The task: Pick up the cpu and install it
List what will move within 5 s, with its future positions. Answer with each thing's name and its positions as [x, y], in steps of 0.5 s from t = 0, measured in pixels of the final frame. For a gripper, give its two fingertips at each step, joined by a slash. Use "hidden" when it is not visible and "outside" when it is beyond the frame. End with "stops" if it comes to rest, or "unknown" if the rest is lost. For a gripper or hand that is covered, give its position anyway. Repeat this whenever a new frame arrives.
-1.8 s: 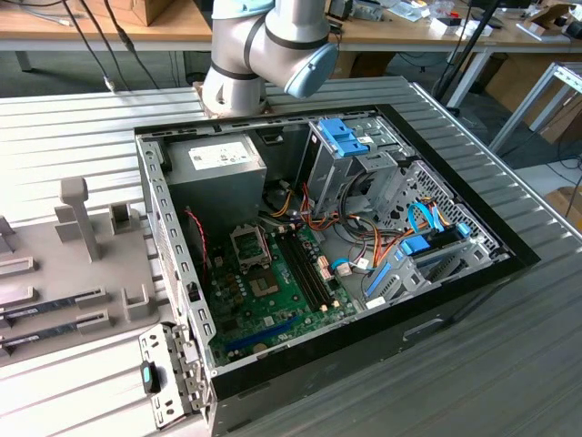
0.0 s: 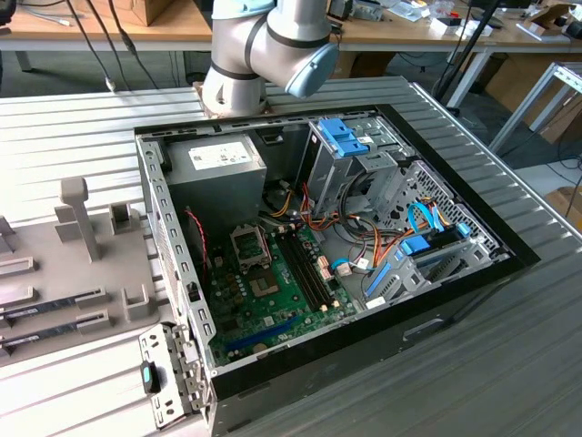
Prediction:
square silver CPU chip: hidden hidden hidden hidden hidden hidden [0, 153] [9, 152] [17, 151] [27, 150] [33, 150]
gripper: outside outside outside outside outside [0, 156]/outside [23, 153]/outside [34, 152]/outside [42, 151]/outside [52, 150]/[6, 154] [59, 149]/[13, 153]

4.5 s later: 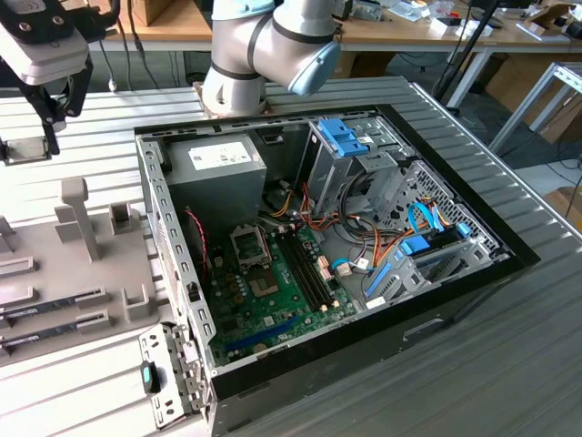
square silver CPU chip: [27, 150] [33, 150] [42, 149] [50, 148] [57, 147] [62, 147] [68, 146] [75, 145] [84, 144] [94, 143] [105, 142]
gripper: [52, 150]/[6, 154] [59, 149]/[13, 153] [67, 148]/[22, 152] [73, 147]/[29, 152] [79, 147]/[35, 151] [83, 146]/[40, 151] [88, 146]/[45, 150] [96, 145]/[53, 149] [104, 144]/[62, 148] [115, 143]/[75, 147] [126, 142]/[86, 146]

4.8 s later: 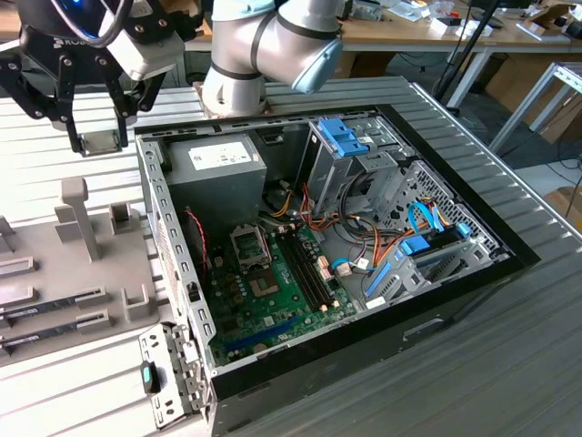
square silver CPU chip: [100, 143] [113, 141] [123, 140] [133, 139] [142, 138] [146, 140] [150, 142] [154, 143] [157, 144] [161, 146] [165, 147]
gripper: [121, 142]/[81, 146] [131, 141]/[92, 145] [141, 140]/[103, 144] [150, 139]/[112, 143] [160, 139]/[123, 143] [164, 141]/[128, 145] [168, 142]/[131, 146] [171, 143]/[135, 147] [173, 144]/[137, 148] [177, 146]/[142, 150] [182, 147]/[146, 151]

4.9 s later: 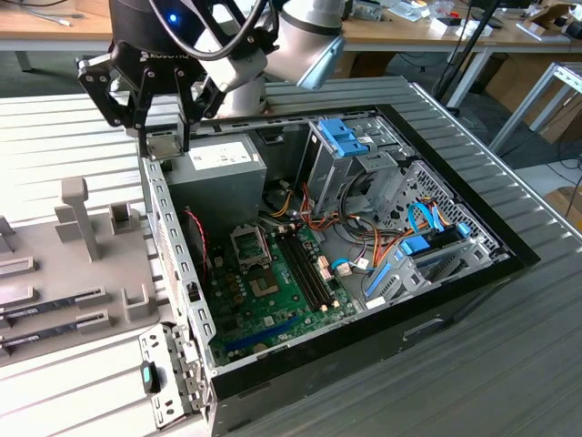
square silver CPU chip: [164, 147] [170, 148] [176, 149] [183, 150] [188, 151] [192, 153] [196, 154] [200, 156] [204, 157] [206, 158] [211, 161]
gripper: [181, 147]/[145, 151] [186, 148]/[151, 152] [194, 149]/[159, 153] [200, 151]/[165, 155] [204, 152]/[170, 156] [207, 153]/[174, 157] [211, 154]/[178, 159] [216, 156]/[183, 160] [219, 157]/[186, 161] [222, 159]/[189, 163] [225, 160]/[193, 164]

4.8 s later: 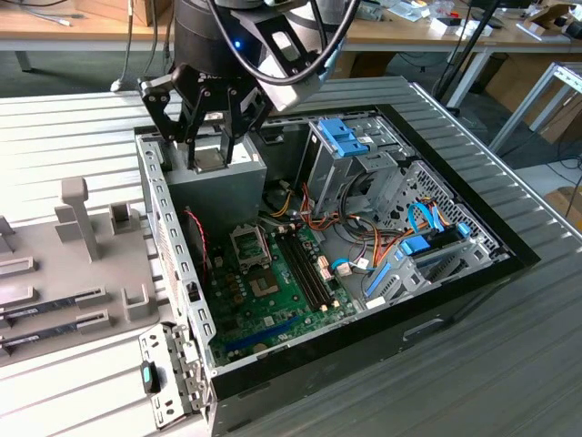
square silver CPU chip: [209, 160] [213, 162] [215, 163] [217, 164] [219, 165] [222, 167] [226, 169] [231, 172] [236, 174] [240, 175] [244, 177]
gripper: [224, 159]/[192, 164] [227, 161]/[195, 165] [230, 162]/[198, 167] [232, 163]/[200, 168] [234, 164]/[203, 169] [237, 166]/[205, 171] [241, 169]/[209, 174] [244, 171]/[213, 176] [250, 173]/[220, 177] [254, 174]/[224, 179] [257, 175]/[227, 180]

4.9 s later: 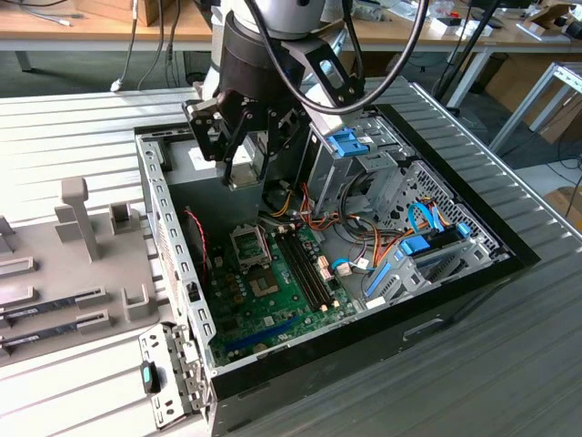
square silver CPU chip: [243, 177] [246, 178] [250, 180] [254, 183] [257, 185] [261, 186] [264, 188] [267, 190] [270, 191] [273, 192] [275, 194]
gripper: [257, 175]/[227, 180] [259, 177]/[229, 182] [263, 179]/[234, 184] [267, 181]/[238, 186] [270, 183]/[241, 188] [273, 184]/[244, 189] [275, 185]/[247, 191] [279, 187]/[251, 192] [282, 189]/[254, 194] [284, 190]/[256, 195] [286, 191]/[259, 197]

